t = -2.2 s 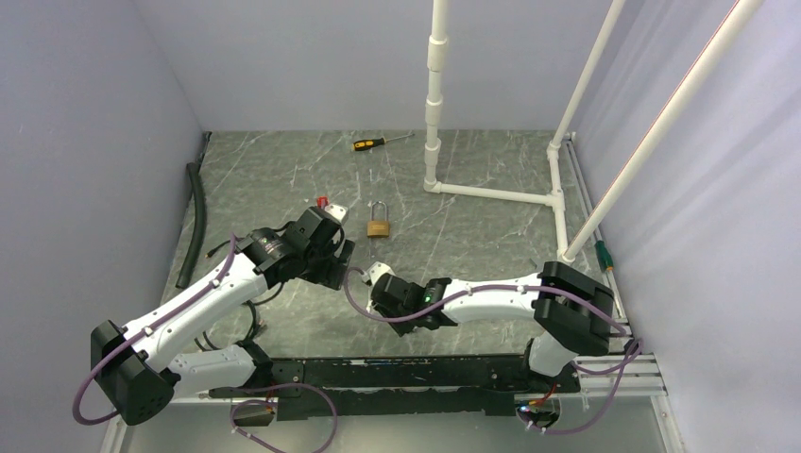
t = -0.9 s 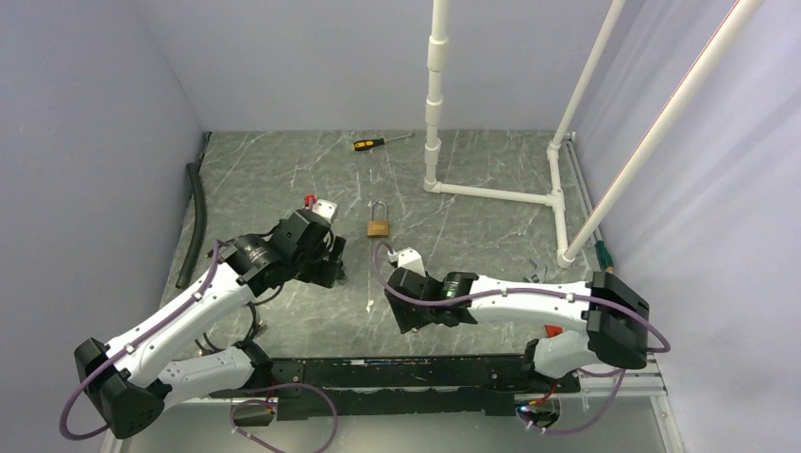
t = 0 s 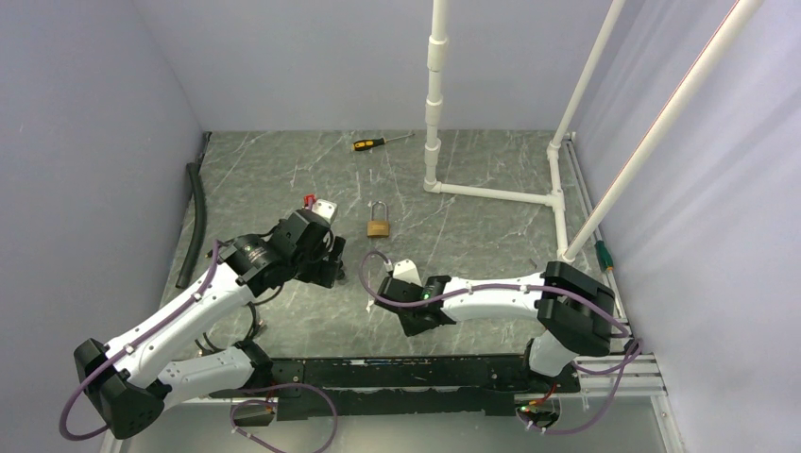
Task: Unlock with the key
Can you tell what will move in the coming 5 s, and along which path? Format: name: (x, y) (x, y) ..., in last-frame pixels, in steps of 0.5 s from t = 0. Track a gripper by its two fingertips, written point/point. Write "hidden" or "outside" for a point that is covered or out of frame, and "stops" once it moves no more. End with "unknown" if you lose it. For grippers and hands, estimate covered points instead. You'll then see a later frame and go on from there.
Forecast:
small silver keys: hidden (409, 329) (409, 329) hidden hidden (394, 327) (398, 323) (397, 308) (395, 293) stops
robot's left gripper: (294, 261)/(330, 272) (294, 261)/(330, 272) (294, 260)/(330, 272) (294, 261)/(330, 272) (294, 261)/(331, 272) (303, 266)/(339, 275) (329, 297)/(357, 302) (357, 298)/(376, 303) (378, 293)/(386, 299) (383, 295)/(389, 299) (387, 299)/(387, 299)
robot's right gripper: (410, 327)/(415, 325) (411, 326)/(415, 324) (403, 326)/(415, 320) (406, 328)/(414, 323) (401, 325)/(404, 323) (403, 326)/(403, 326) (403, 322)/(403, 322) (401, 312)/(401, 312) (402, 299)/(403, 299) stops

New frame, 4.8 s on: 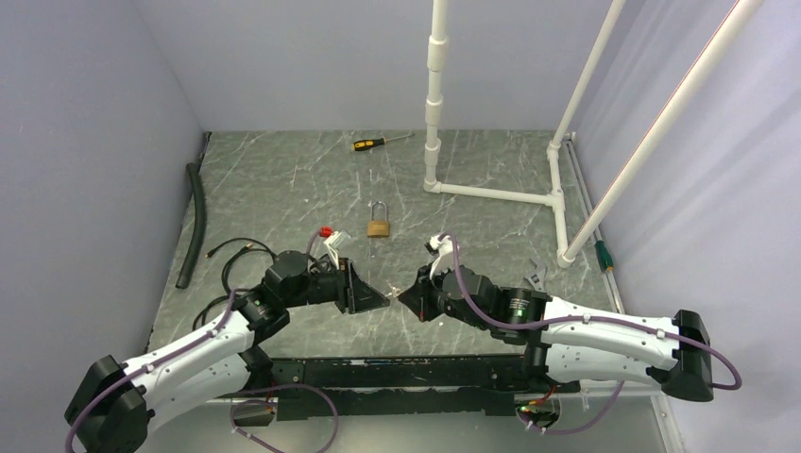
small silver keys: (393, 293) (388, 297) (368, 282) (360, 289) (367, 296) (382, 302) (383, 303) (385, 299) (394, 295) (404, 293) (405, 293)
robot's left gripper: (385, 298)/(389, 301) (384, 300)/(384, 300) (364, 287)/(364, 287) (348, 291)/(348, 291) (365, 299)/(365, 299) (374, 304)/(374, 304) (375, 304)/(375, 304) (376, 302)/(376, 302) (389, 294)/(389, 294) (397, 294)/(397, 294) (398, 294)/(398, 294)
robot's right gripper: (400, 296)/(401, 296) (388, 302)/(408, 292) (385, 305)/(410, 283) (387, 294)/(409, 274) (390, 309)/(393, 286) (389, 315)/(388, 296) (386, 312)/(386, 300) (394, 288)/(408, 262) (397, 314)/(412, 281) (398, 294)/(408, 277) (399, 293)/(406, 282)

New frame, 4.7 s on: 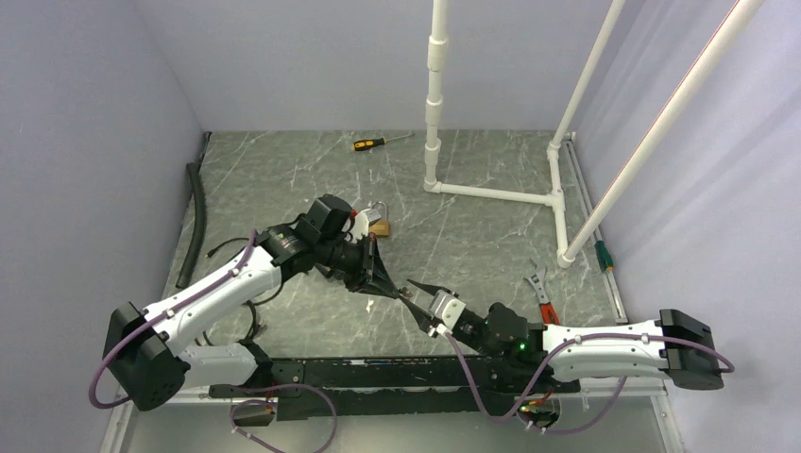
small silver keys: (404, 293) (405, 293) (405, 293) (405, 293) (405, 294) (399, 293) (391, 295) (385, 320) (383, 319) (378, 308) (373, 304)
robot's left gripper: (398, 294)/(398, 294) (399, 293)/(399, 293) (398, 295)/(398, 295) (399, 295)/(399, 295) (396, 299)/(403, 294) (376, 285)/(393, 284) (361, 280)/(373, 294) (375, 285)/(379, 297) (379, 287)/(382, 297) (380, 294)/(380, 294) (369, 282)/(369, 282)
robot's right gripper: (398, 295)/(406, 281) (400, 292)/(406, 282) (399, 293)/(406, 282) (399, 293)/(404, 285) (398, 293)/(400, 290) (397, 304)/(398, 302) (384, 305)/(384, 303) (378, 318)/(378, 316) (377, 315)/(377, 314) (377, 324)/(377, 299) (385, 308)/(389, 281)

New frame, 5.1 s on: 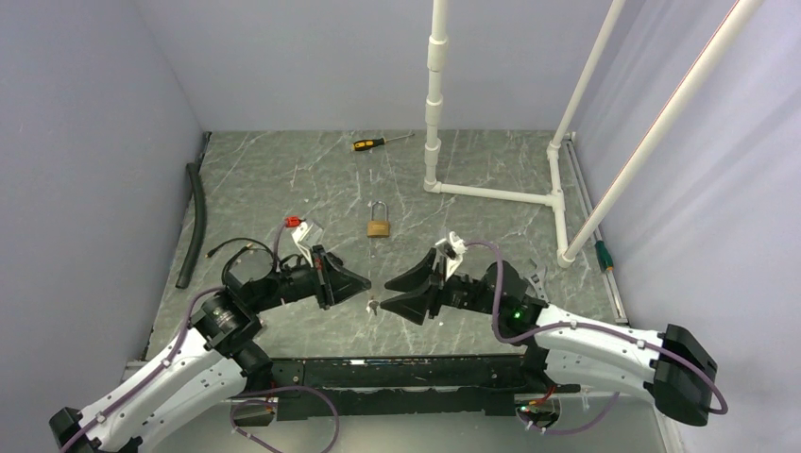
small silver keys: (372, 303) (371, 300) (368, 296) (365, 295) (365, 294) (380, 287) (417, 268) (434, 270) (439, 274) stops
robot's left gripper: (370, 282)/(370, 282) (369, 281)/(369, 281) (367, 278)/(367, 278) (364, 278)/(364, 278) (358, 274)/(364, 281) (344, 269)/(363, 280) (338, 269)/(371, 274) (359, 233)/(392, 239) (357, 231)/(387, 237) (362, 225)/(391, 230) (363, 225)/(389, 230)
robot's right gripper: (381, 303)/(384, 285) (371, 293)/(372, 287) (366, 293)/(367, 288) (363, 290)/(364, 290) (364, 290)/(364, 289) (377, 278)/(377, 278) (418, 266)/(419, 266) (435, 267)/(435, 267) (440, 269)/(440, 269) stops

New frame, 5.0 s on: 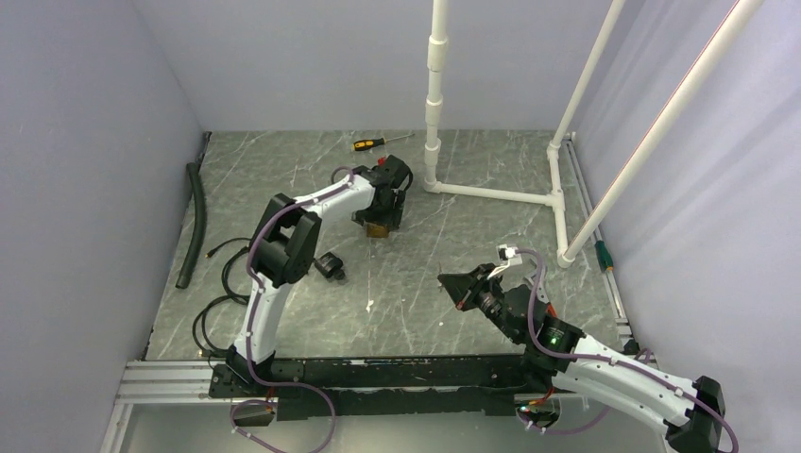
brass padlock: (378, 223) (378, 223) (376, 239) (368, 225) (364, 211) (370, 211) stops
small silver keys: (441, 280) (442, 280) (442, 280) (433, 281) (417, 276) (393, 260) (380, 251) (375, 243) (375, 237) (377, 234) (379, 231)
robot's left gripper: (363, 225)/(389, 230) (368, 227)/(387, 230) (367, 240)/(386, 243) (371, 232)/(391, 232) (353, 206)/(374, 202) (365, 214)/(384, 208) stops
robot's right gripper: (441, 275)/(441, 275) (443, 274)/(443, 274) (444, 276)/(444, 276) (435, 281)/(435, 281) (418, 273)/(419, 273) (395, 255)/(396, 255) (379, 246)/(380, 246) (374, 241)/(374, 241) (376, 237)/(376, 237) (379, 236)/(380, 236) (381, 233)/(381, 232)

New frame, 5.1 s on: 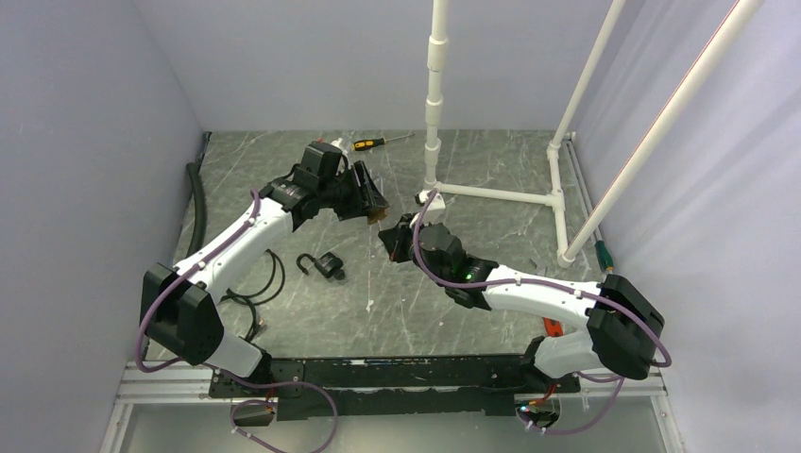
brass padlock: (376, 210) (376, 210) (376, 209) (375, 208) (371, 205) (369, 204) (368, 203) (368, 202) (363, 197) stops
small silver keys: (379, 230) (379, 230) (379, 229) (379, 226) (375, 224) (373, 221) (372, 219) (372, 217) (368, 211) stops
robot's left gripper: (369, 211)/(387, 204) (371, 211)/(388, 204) (370, 211)/(387, 204) (369, 207)/(387, 201) (366, 205)/(384, 200) (362, 203)/(380, 197) (361, 202)/(380, 196) (360, 201)/(379, 195) (356, 196)/(375, 190) (359, 187)/(377, 180) (358, 186)/(376, 180)
robot's right gripper: (381, 232)/(381, 232) (382, 232)/(382, 232) (381, 231)/(382, 231) (381, 227)/(381, 227) (379, 225)/(380, 225) (376, 221)/(376, 221) (375, 218)/(375, 218) (374, 216)/(375, 216) (370, 210)/(370, 210) (373, 196)/(374, 196) (373, 195)/(376, 195)

